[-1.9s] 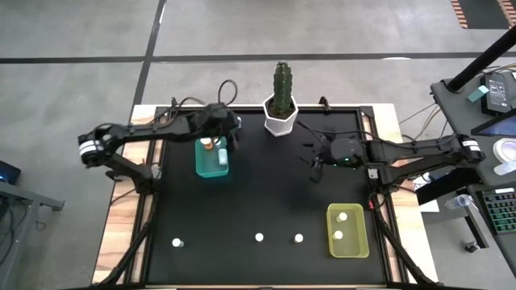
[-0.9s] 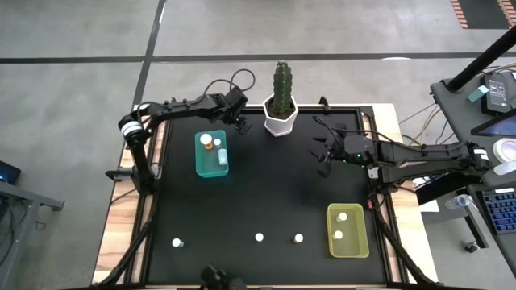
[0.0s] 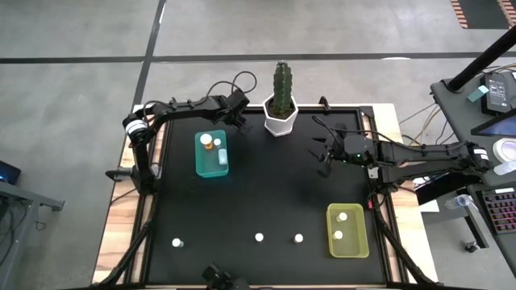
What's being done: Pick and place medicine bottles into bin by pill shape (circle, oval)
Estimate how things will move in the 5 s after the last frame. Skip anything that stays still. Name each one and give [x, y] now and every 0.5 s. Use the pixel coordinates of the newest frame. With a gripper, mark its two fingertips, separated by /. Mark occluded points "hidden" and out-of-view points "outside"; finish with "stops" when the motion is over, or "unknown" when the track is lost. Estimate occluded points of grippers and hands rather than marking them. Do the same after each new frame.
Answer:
small white-capped amber bottle: hidden hidden [252, 148] [260, 167] [276, 172] [263, 177] [243, 182] hidden hidden hidden hidden
left gripper: [242, 126]/[238, 119] [246, 137]/[244, 130] [251, 149]/[251, 140] [259, 169]/[259, 161] [273, 175]/[273, 167] [260, 179]/[261, 171] [240, 185]/[243, 177] [204, 170]/[206, 163] [208, 156]/[209, 149] [210, 151]/[207, 144] [212, 151]/[208, 145]
right gripper: [311, 138]/[308, 151] [311, 138]/[308, 151] [311, 138]/[308, 151] [311, 138]/[307, 151] [311, 142]/[307, 155] [305, 153]/[304, 167] [298, 166]/[300, 180] stops

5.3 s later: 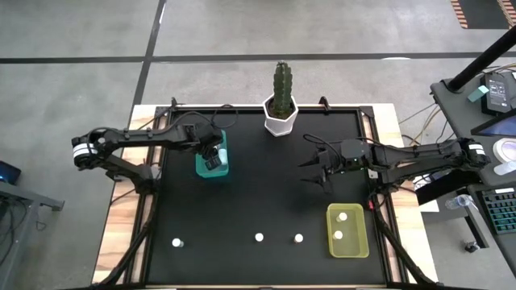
left gripper: [213, 151]/[209, 145] [213, 151]/[209, 145] [213, 152]/[208, 144] [214, 153]/[208, 142] [224, 160]/[221, 143] [242, 179]/[243, 163] [248, 192]/[249, 173] [245, 217]/[248, 196] [237, 232]/[242, 210] [228, 229]/[231, 206] [220, 224]/[223, 201]
right gripper: [298, 166]/[300, 180] [298, 166]/[300, 180] [298, 166]/[300, 180] [298, 166]/[300, 180] [297, 168]/[299, 180] [297, 187]/[301, 197] [302, 210]/[308, 222] [308, 229]/[315, 243] [309, 240]/[317, 255] [299, 238]/[307, 253] [293, 234]/[302, 249]

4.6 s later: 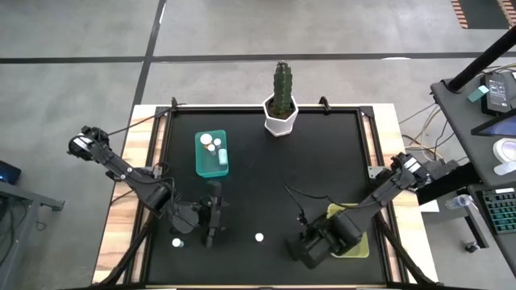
left gripper: [226, 228]/[230, 205] [218, 223]/[222, 200] [219, 218]/[221, 197] [221, 217]/[222, 197] stops
right gripper: [297, 237]/[305, 252] [293, 233]/[301, 248] [293, 231]/[301, 246] [293, 232]/[301, 245] [294, 233]/[301, 244] [295, 234]/[300, 243] [296, 234]/[300, 242] [304, 230]/[308, 237] [329, 230]/[334, 237] [344, 230]/[350, 235] [353, 223]/[358, 229]

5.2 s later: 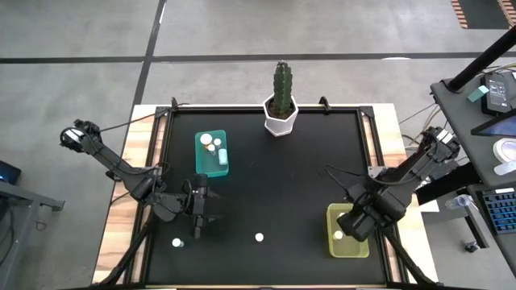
left gripper: [223, 217]/[223, 197] [223, 217]/[223, 197] [223, 217]/[223, 197] [223, 217]/[223, 197] [223, 217]/[223, 197] [226, 219]/[226, 200] [235, 240]/[238, 223] [216, 258]/[219, 241] [189, 253]/[193, 236] [179, 251]/[183, 234] [177, 250]/[180, 234]
right gripper: [355, 220]/[360, 226] [352, 220]/[357, 226] [352, 225]/[357, 230] [350, 224]/[359, 232] [349, 223]/[360, 234] [343, 224]/[355, 237] [327, 218]/[331, 235] [316, 209]/[312, 225] [312, 208]/[307, 223] stops

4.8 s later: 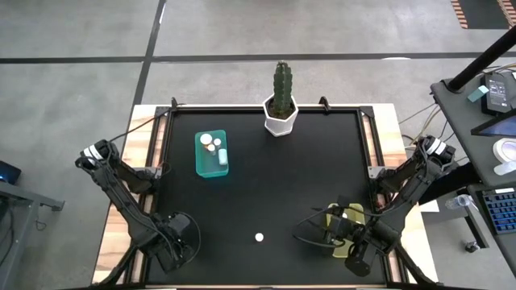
white bottle with teal label: hidden hidden hidden hidden [224, 243] [252, 235] [258, 234] stops
left gripper: [177, 251]/[181, 234] [177, 249]/[180, 235] [177, 248]/[179, 237] [184, 247]/[186, 239] [218, 246]/[220, 238] [245, 238]/[246, 229] [251, 237]/[252, 229] [252, 237]/[252, 228] [252, 236]/[253, 227] [252, 237]/[253, 226] [252, 242]/[253, 223]
right gripper: [312, 208]/[307, 223] [312, 208]/[307, 223] [312, 208]/[307, 224] [311, 210]/[306, 226] [303, 219]/[299, 237] [290, 227]/[287, 245] [276, 225]/[273, 244] [270, 225]/[268, 242] [265, 224]/[262, 241] [264, 228]/[262, 237] [264, 228]/[262, 237]

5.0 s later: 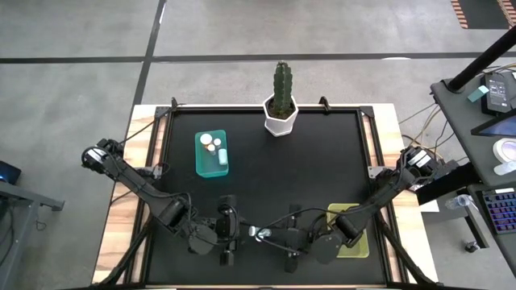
white bottle with teal label: [260, 232] [277, 226] [291, 230] [294, 234] [294, 235] [292, 231] [293, 231] [293, 231] [292, 233] [285, 233] [284, 233]
left gripper: [252, 242]/[253, 223] [248, 243]/[250, 222] [254, 241]/[256, 222] [272, 239]/[274, 222] [285, 242]/[288, 225] [292, 240]/[294, 222] [291, 236]/[293, 226] [291, 236]/[293, 227] [290, 237]/[292, 229] [284, 237]/[285, 229] [283, 237]/[284, 229]
right gripper: [264, 228]/[262, 237] [282, 223]/[281, 232] [297, 226]/[295, 235] [299, 230]/[299, 239] [299, 231]/[299, 240] [297, 227]/[297, 236] [297, 227]/[297, 236] [296, 225]/[296, 239] [295, 224]/[296, 241] [294, 223]/[296, 242] [287, 225]/[288, 244]

